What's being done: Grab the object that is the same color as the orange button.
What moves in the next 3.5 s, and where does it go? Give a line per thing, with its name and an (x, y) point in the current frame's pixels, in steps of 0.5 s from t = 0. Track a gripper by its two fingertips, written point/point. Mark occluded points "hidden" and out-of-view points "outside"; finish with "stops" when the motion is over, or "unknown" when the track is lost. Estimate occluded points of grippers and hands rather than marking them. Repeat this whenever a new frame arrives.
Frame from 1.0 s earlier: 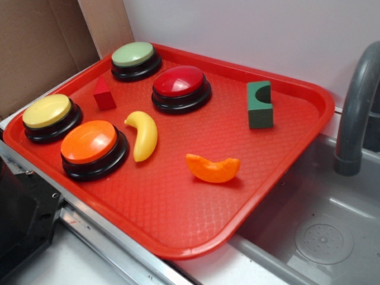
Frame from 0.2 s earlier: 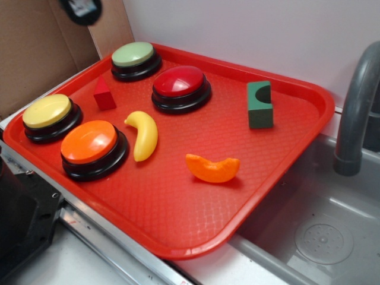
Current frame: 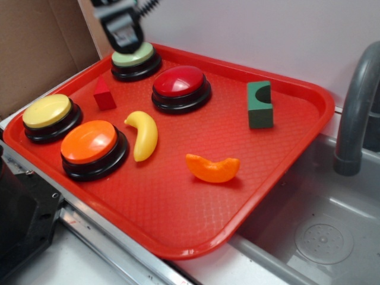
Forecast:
orange toy fruit slice: (213, 169) (213, 169) (213, 169) (213, 169) (213, 169) (214, 169) (213, 172) (208, 155)
robot's right gripper: (132, 25)/(136, 52) (217, 106)/(194, 143) (226, 140)/(201, 177) (221, 159)/(198, 197) (219, 161)/(197, 199) (211, 167)/(195, 194) (203, 173)/(196, 185) (199, 167)/(194, 177)

